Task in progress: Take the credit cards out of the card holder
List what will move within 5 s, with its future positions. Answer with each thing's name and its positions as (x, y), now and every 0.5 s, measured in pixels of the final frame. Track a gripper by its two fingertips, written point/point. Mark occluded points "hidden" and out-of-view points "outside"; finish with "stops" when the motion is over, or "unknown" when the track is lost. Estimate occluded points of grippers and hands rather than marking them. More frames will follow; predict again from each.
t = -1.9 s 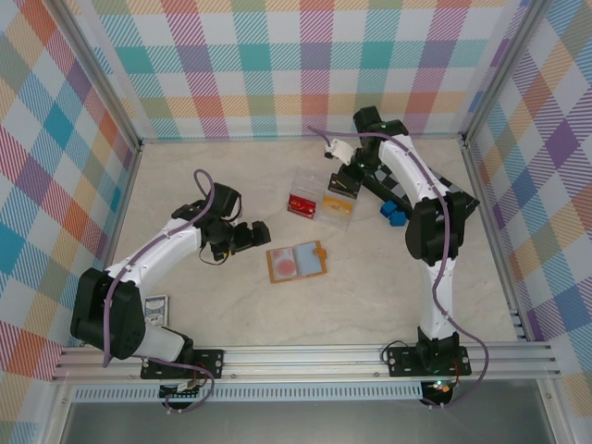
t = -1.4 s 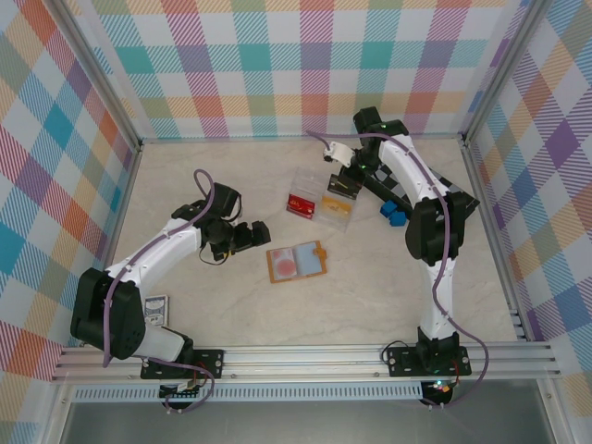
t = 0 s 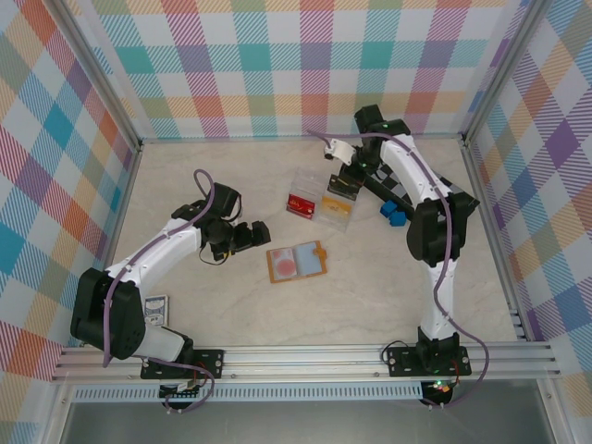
robot's left gripper: (235, 251)/(264, 241) (234, 252)/(264, 241) (235, 254)/(264, 243) (252, 262)/(274, 251) (268, 267)/(278, 262) (271, 268)/(278, 264) (272, 269)/(277, 266) (271, 266)/(276, 263) (276, 264)/(282, 261) (277, 264)/(283, 260) (283, 257)/(283, 257)
robot's right gripper: (342, 179)/(342, 178) (340, 178)/(343, 174) (341, 177)/(349, 173) (312, 237)/(323, 236) (297, 260)/(306, 260) (294, 265)/(303, 265) (295, 265)/(304, 264) (298, 265)/(305, 265) (298, 265)/(304, 265) (298, 265)/(304, 265) (299, 261)/(309, 260)

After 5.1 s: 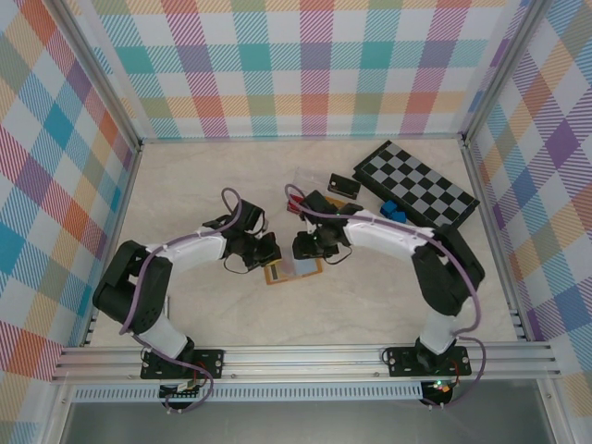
robot's left gripper: (279, 258)/(279, 258) (275, 259)/(284, 255) (293, 257)/(304, 249) (274, 253)/(281, 247) (278, 260)/(283, 256) (280, 263)/(285, 259) (281, 266)/(285, 263) (280, 267)/(284, 265) (283, 267)/(286, 265) (283, 266)/(284, 266) (280, 266)/(280, 266)
robot's right gripper: (298, 255)/(310, 254) (310, 243)/(327, 243) (317, 248)/(333, 250) (302, 254)/(309, 255) (299, 260)/(302, 261) stops

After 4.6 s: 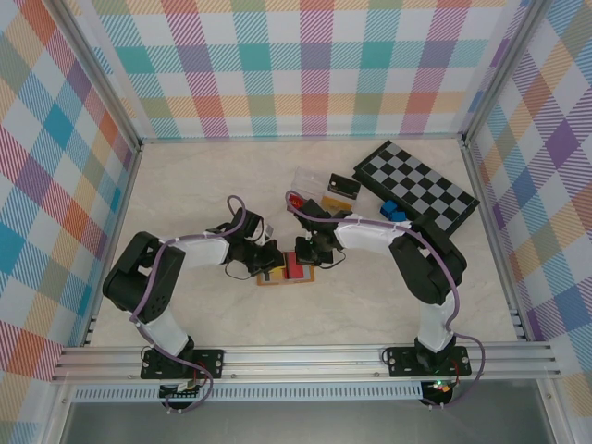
red credit card: (293, 265) (288, 265) (282, 244) (281, 218) (285, 205) (285, 204) (287, 201) (292, 195) (297, 193) (299, 196) (302, 200)
robot's left gripper: (283, 265)/(284, 265) (278, 266)/(278, 266) (268, 248)/(268, 248) (274, 220)/(274, 220) (278, 206)/(278, 206) (277, 207)/(277, 207) (251, 230)/(265, 218) (215, 244)/(244, 229) (216, 250)/(245, 235) (221, 252)/(250, 237) (224, 254)/(252, 238)
robot's right gripper: (301, 262)/(304, 262) (302, 262)/(304, 262) (299, 245)/(310, 247) (301, 223)/(314, 230) (289, 208)/(296, 218) (290, 208)/(293, 211) (299, 212)/(299, 212) (304, 189)/(304, 189) (301, 197)/(302, 197) (307, 196)/(307, 196) (308, 203)/(308, 201)

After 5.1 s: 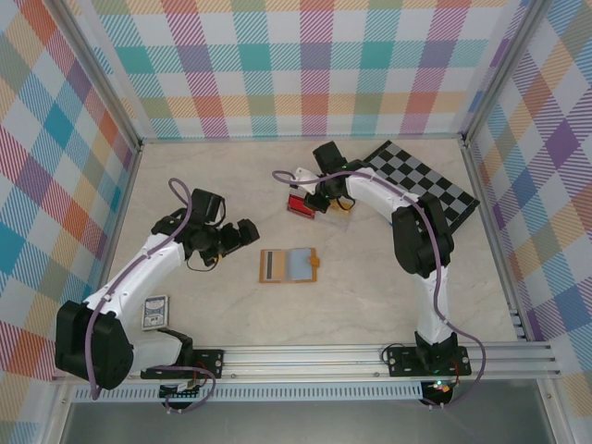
robot's left gripper: (225, 253)/(253, 238) (227, 254)/(255, 239) (238, 257)/(261, 243) (260, 261)/(272, 255) (265, 264)/(271, 260) (263, 266)/(267, 264) (264, 266)/(266, 265) (264, 266)/(266, 265) (261, 266)/(266, 264) (269, 260)/(271, 259) (272, 263)/(272, 263)
robot's right gripper: (307, 203)/(309, 200) (306, 200)/(309, 195) (320, 218)/(329, 217) (294, 255)/(303, 257) (287, 262)/(292, 264) (283, 263)/(286, 264) (284, 265)/(287, 267) (283, 267)/(285, 267) (287, 265)/(287, 265) stops

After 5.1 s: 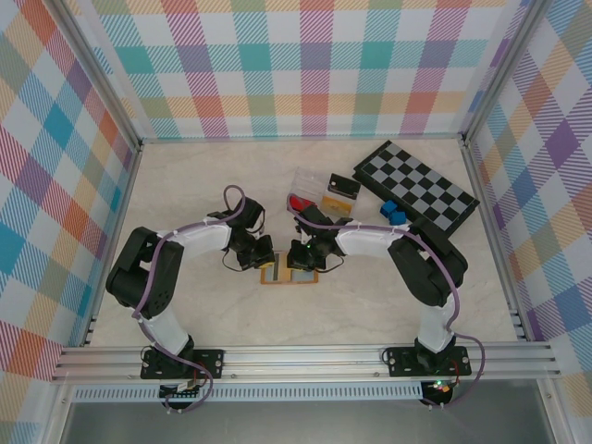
gold credit card: (282, 266) (280, 267) (285, 265) (298, 252) (306, 231) (304, 225) (311, 213) (326, 194) (334, 186) (330, 192) (327, 195)
robot's left gripper: (271, 263)/(272, 263) (270, 264)/(271, 263) (268, 264)/(273, 261) (269, 261)/(280, 255) (288, 239)/(300, 225) (301, 218)/(301, 216) (300, 212)/(300, 212) (262, 234)/(275, 222) (234, 249)/(262, 235) stops
robot's right gripper: (289, 267)/(292, 268) (284, 268)/(288, 270) (290, 266)/(290, 266) (304, 255)/(305, 255) (313, 231)/(313, 231) (312, 225)/(312, 225) (307, 218)/(307, 218) (327, 199)/(327, 199) (339, 180)/(339, 180) (332, 190)/(332, 190) (331, 197)/(331, 197)

